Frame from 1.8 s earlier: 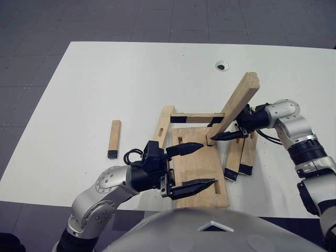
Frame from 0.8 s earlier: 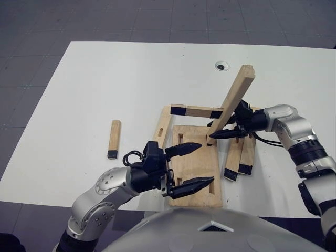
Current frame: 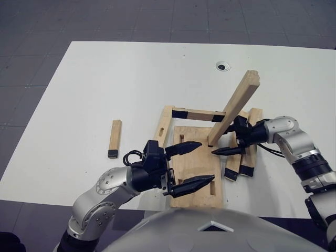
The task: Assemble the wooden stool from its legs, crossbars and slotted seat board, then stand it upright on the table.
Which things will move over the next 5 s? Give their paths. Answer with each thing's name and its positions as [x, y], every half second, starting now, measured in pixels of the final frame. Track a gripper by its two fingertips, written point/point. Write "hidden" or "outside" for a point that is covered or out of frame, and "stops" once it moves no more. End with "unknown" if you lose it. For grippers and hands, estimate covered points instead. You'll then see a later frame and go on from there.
left gripper: [202, 144]/[215, 176] [200, 150]/[205, 181] [198, 156]/[198, 185] [196, 155]/[198, 183] [197, 154]/[199, 181] [196, 154]/[198, 182] [196, 154]/[199, 182] [193, 147]/[197, 173] [190, 139]/[196, 163] [181, 128]/[190, 153] [174, 120]/[186, 149]
right gripper: [211, 152]/[215, 131] [229, 152]/[235, 122] [254, 142]/[270, 101] [247, 60]/[282, 29] [225, 7]/[264, 0] [190, 48]/[226, 35] [182, 19]/[222, 6] [204, 80]/[241, 69] [227, 142]/[261, 131] [238, 173]/[271, 162] [238, 174]/[271, 164]

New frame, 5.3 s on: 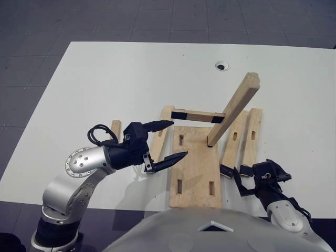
wooden stool leg: [251, 142] [252, 143] [258, 143] [283, 103] [292, 31] [189, 84] [125, 114] [119, 116] [122, 110] [122, 111] [122, 114]
wooden stool leg: [234, 143] [230, 140] [227, 138] stops
left gripper: [174, 122]/[188, 152] [175, 124]/[189, 154] [175, 125]/[190, 155] [169, 125]/[182, 154] [162, 124]/[167, 153] [168, 124]/[177, 164] [185, 121]/[191, 169] [194, 118]/[195, 158] [193, 118]/[193, 144] [176, 115]/[180, 135] [170, 121]/[170, 140]
right gripper: [234, 167]/[266, 159] [235, 163]/[262, 159] [243, 161]/[264, 160] [272, 133]/[292, 132] [282, 93]/[304, 84] [232, 161]/[245, 135] [197, 181]/[205, 154] [189, 179]/[198, 153] [190, 175]/[199, 149] [192, 184]/[201, 140] [213, 176]/[224, 136]

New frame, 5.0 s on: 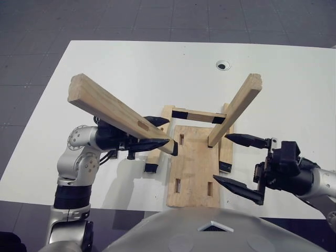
slotted wooden seat board: [195, 166] [193, 165] [192, 165] [190, 164] [190, 163] [195, 163] [211, 161] stops
wooden stool leg: [236, 108] [242, 112] [243, 113] [244, 114] [247, 116] [253, 117] [251, 100] stops
wooden crossbar with black taped ends: [199, 116] [204, 116] [205, 115] [206, 114] [209, 114] [215, 114] [214, 109] stops
wooden stool leg: [122, 114] [141, 105] [149, 107] [150, 102] [151, 100] [159, 96] [159, 98] [157, 98] [157, 95] [163, 98] [166, 102]
wooden stool leg: [227, 138] [229, 139] [230, 139] [231, 139] [233, 139] [238, 141] stops
left gripper: [170, 121]/[170, 140] [177, 110]/[178, 127] [179, 112]/[180, 127] [179, 107]/[180, 122] [180, 108]/[180, 121] [187, 104]/[188, 119] [187, 106]/[188, 121] [187, 105]/[187, 120] [188, 101]/[189, 117] [192, 103]/[193, 118] [194, 106]/[195, 121]
right gripper: [213, 176]/[224, 136] [217, 193]/[224, 153] [218, 196]/[224, 155] [216, 197]/[222, 156] [215, 197]/[221, 157] [215, 186]/[224, 148] [222, 145]/[241, 114] [219, 164]/[232, 130] [217, 167]/[230, 133] stops

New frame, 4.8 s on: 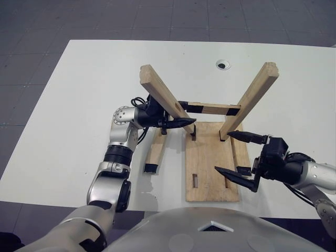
slotted wooden seat board: [211, 161] [211, 161] [211, 161] [211, 154] [212, 153] [212, 153] [211, 153] [209, 158] [206, 169] [206, 172] [206, 173]
wooden stool leg: [251, 100] [248, 99] [245, 97] [245, 92] [245, 90] [246, 90] [246, 91] [246, 97] [248, 108] [249, 111] [249, 112]
wooden crossbar with black taped ends: [214, 109] [211, 109] [209, 109] [210, 104] [210, 103] [211, 102] [211, 102] [210, 107] [211, 115] [211, 119] [211, 120]
wooden stool leg: [167, 100] [165, 104] [164, 107] [165, 106] [168, 104] [170, 98] [172, 97] [175, 102] [176, 105] [175, 110] [174, 111]
left gripper: [195, 104]/[196, 120] [192, 108]/[194, 123] [190, 111]/[193, 126] [192, 107]/[194, 121] [193, 106]/[196, 120] [194, 101]/[198, 115] [196, 102]/[199, 116] [199, 108]/[199, 123] [199, 113]/[199, 128] [198, 118]/[199, 133] [197, 119]/[198, 134]
right gripper: [214, 167]/[227, 133] [215, 165]/[228, 131] [215, 164]/[229, 130] [216, 161]/[231, 128] [216, 157]/[232, 125] [216, 156]/[233, 123] [215, 156]/[232, 123] [214, 154]/[231, 121] [212, 155]/[228, 121] [208, 154]/[226, 120] [180, 118]/[203, 102]

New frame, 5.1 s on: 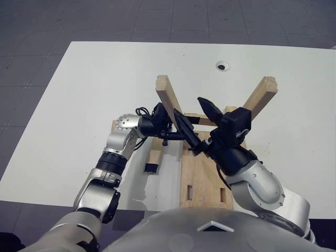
slotted wooden seat board: [206, 173] [208, 170] [211, 168] [213, 166] [213, 166] [213, 167] [214, 167] [213, 166] [211, 164] [208, 164] [205, 163]
wooden stool leg: [249, 112] [251, 110] [254, 107] [255, 105] [255, 105] [256, 106] [257, 107] [252, 104] [247, 102] [244, 102] [240, 101]
wooden crossbar with black taped ends: [211, 120] [213, 119] [215, 118] [217, 117] [217, 118] [217, 118] [218, 119] [213, 117] [208, 116] [205, 116] [202, 115]
wooden stool leg: [174, 111] [177, 110] [180, 109] [182, 108] [182, 109] [182, 109] [183, 110] [177, 111] [172, 110] [170, 109] [167, 109]
left gripper: [197, 119]/[198, 134] [199, 118]/[201, 133] [202, 117]/[203, 131] [203, 116]/[205, 130] [203, 116]/[205, 130] [203, 116]/[205, 131] [204, 117]/[206, 132] [200, 117]/[202, 131] [196, 117]/[199, 131] [194, 116]/[196, 130] [191, 115]/[194, 130]
right gripper: [174, 109]/[198, 98] [190, 105]/[210, 97] [206, 101]/[222, 97] [218, 98]/[232, 96] [215, 99]/[228, 97] [208, 100]/[220, 97] outside [248, 109]/[260, 108] [246, 107]/[259, 104] [244, 103]/[257, 99] [242, 100]/[255, 93]

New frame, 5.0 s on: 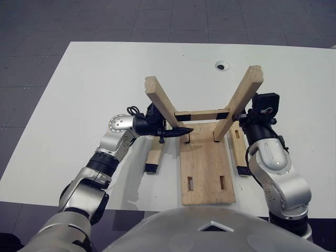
slotted wooden seat board: [205, 163] [205, 163] [206, 163] [209, 162] [213, 162] [213, 162] [215, 160] [219, 155] stops
wooden stool leg: [240, 101] [240, 102] [243, 102] [249, 103] [255, 103] [255, 103] [258, 101] [260, 96] stops
wooden crossbar with black taped ends: [202, 115] [202, 115] [205, 115] [211, 115] [216, 115] [216, 115] [219, 113] [223, 108] stops
wooden stool leg: [167, 109] [167, 109] [169, 108] [176, 107] [182, 107] [182, 107] [186, 104] [190, 100] stops
wooden stool leg: [238, 141] [238, 141] [238, 141] hidden hidden hidden hidden hidden hidden [245, 139] hidden
left gripper: [191, 115]/[194, 130] [191, 115]/[194, 130] [193, 115]/[196, 129] [198, 115]/[200, 129] [204, 114]/[205, 128] [204, 114]/[205, 128] [207, 112]/[209, 126] [209, 108]/[212, 121] stops
right gripper: [242, 100]/[255, 93] [254, 80]/[271, 76] [252, 72]/[270, 69] [230, 83]/[245, 78] [208, 93]/[220, 88] [205, 95]/[217, 91] [163, 6]/[180, 0] [132, 0]/[152, 0] [115, 0]/[137, 0] [117, 43]/[133, 35] [117, 18]/[140, 15]

